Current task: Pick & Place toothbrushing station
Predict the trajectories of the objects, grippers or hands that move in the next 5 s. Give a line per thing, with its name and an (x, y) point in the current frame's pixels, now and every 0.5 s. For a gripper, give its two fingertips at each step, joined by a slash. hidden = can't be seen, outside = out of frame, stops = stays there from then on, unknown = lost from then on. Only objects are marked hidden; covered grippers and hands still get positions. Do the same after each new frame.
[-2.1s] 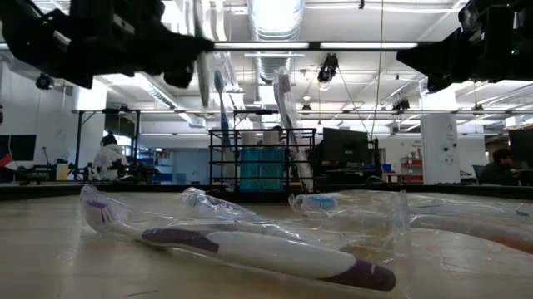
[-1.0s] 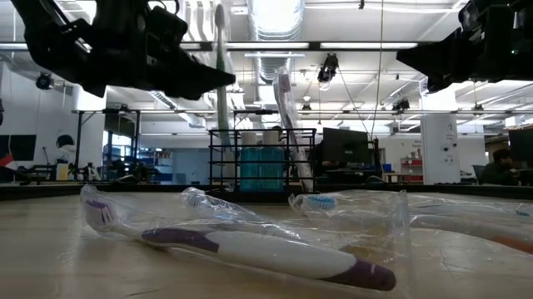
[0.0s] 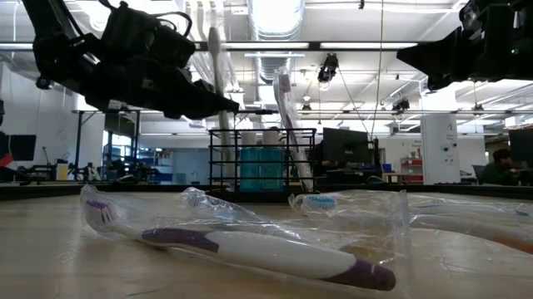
wrapped green toothbrush: (221, 93) (219, 107) (218, 121) (217, 129) stops
robot's left gripper: (238, 100)/(231, 98) (248, 87)/(239, 80) (240, 59)/(230, 49) (208, 5)/outside outside (134, 59)/(133, 59) (132, 76)/(132, 76) stops
robot's right gripper: (396, 53)/(396, 53) (396, 53)/(396, 54) (396, 54)/(396, 54) (396, 54)/(396, 54) (396, 54)/(396, 54) (393, 65)/(393, 65) (393, 61)/(393, 61) (372, 41)/(372, 41) (364, 72)/(360, 79) (403, 149)/(386, 158) (431, 204)/(406, 204)

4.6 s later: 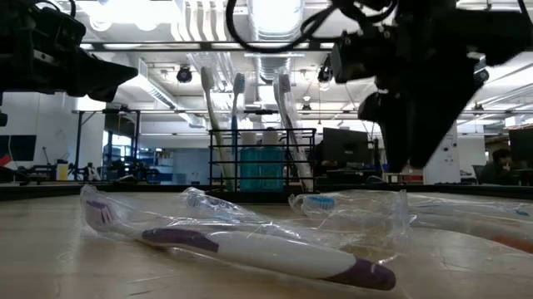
wrapped light blue toothbrush: (416, 207) (417, 207) (410, 196) (371, 140) (347, 71) (349, 16) (334, 11) (287, 10) (278, 12) (270, 10) (226, 9)
robot's left gripper: (132, 77)/(132, 77) (133, 75)/(132, 75) (133, 74)/(132, 73) (133, 68)/(133, 68) (134, 46)/(133, 46) (144, 24)/(143, 23) (209, 3)/(207, 0) outside outside outside outside
robot's right gripper: (413, 167)/(393, 172) (441, 217)/(413, 215) (445, 248)/(424, 242) (404, 211)/(402, 211) (325, 36)/(324, 37) outside/(345, 1) (328, 6)/(328, 7) (280, 4)/(280, 5) (270, 8)/(270, 9) (270, 8)/(270, 10) outside

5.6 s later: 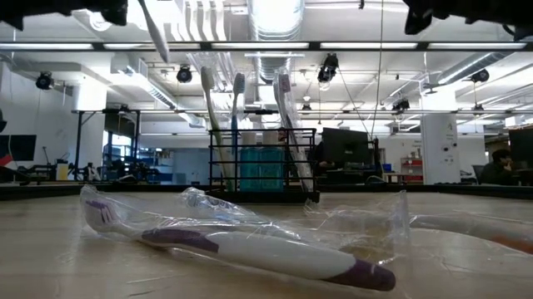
wrapped light blue toothbrush: (147, 12) (136, 25) (125, 39) (120, 46) (153, 41) (195, 33) (220, 53) (228, 89) (231, 120) (232, 131) (231, 129)
robot's left gripper: outside (128, 13)/(126, 11) (126, 25)/(124, 24) (118, 27)/(117, 26) outside outside (229, 37)/(228, 36) (238, 70)/(237, 70) (245, 103)/(245, 103) (246, 118)/(245, 117) (247, 110)/(241, 102)
robot's right gripper: outside (398, 12)/(398, 12) (396, 27)/(396, 27) (396, 47)/(396, 47) (402, 44)/(402, 45) stops

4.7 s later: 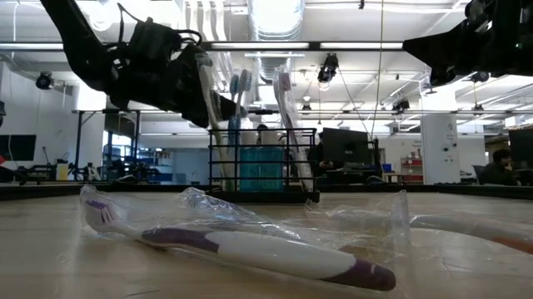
robot's left gripper: (246, 109)/(243, 106) (247, 105)/(241, 96) (235, 68)/(228, 55) outside (125, 0)/(125, 0) (136, 65)/(135, 65) (133, 88)/(133, 88) stops
robot's right gripper: (402, 45)/(402, 45) (401, 47)/(401, 47) (401, 48)/(401, 48) (401, 49)/(401, 49) (401, 49)/(401, 49) (401, 47)/(401, 47) (400, 39)/(400, 39) (351, 19)/(351, 19) (280, 9)/(280, 9) (305, 49)/(305, 56) (405, 17)/(402, 73)

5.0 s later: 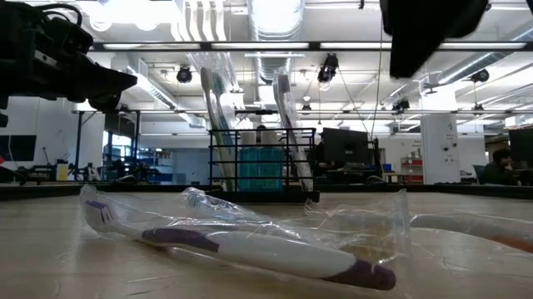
wrapped orange toothbrush: (441, 227) (441, 227) (441, 225) (441, 223) (421, 70) hidden (420, 3) (436, 17) (449, 36) (412, 30) (364, 18)
robot's left gripper: (132, 85)/(131, 85) (131, 84)/(130, 84) (131, 85)/(130, 84) (131, 85)/(130, 84) (131, 85)/(130, 84) (131, 85)/(130, 85) (132, 83)/(131, 83) (136, 79)/(135, 79) stops
robot's right gripper: (405, 17)/(402, 73) (477, 170)/(459, 182) (494, 273)/(464, 248) (465, 257)/(462, 255) (398, 111)/(397, 112) outside outside outside (449, 13)/(448, 14) outside outside

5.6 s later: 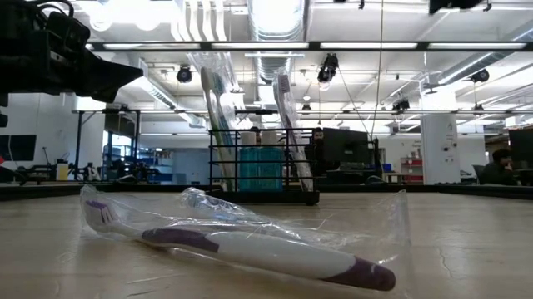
wrapped orange toothbrush: (306, 3) (304, 45) (299, 86) (301, 115) (303, 129) stops
robot's right gripper: outside (302, 13)/(302, 14) (288, 67)/(288, 67) (291, 93)/(291, 93) (292, 114)/(292, 114) (297, 101)/(295, 106) (311, 67)/(309, 75) (362, 11)/(360, 15) (414, 17)/(413, 17) (416, 53)/(416, 53) (415, 58)/(415, 58)

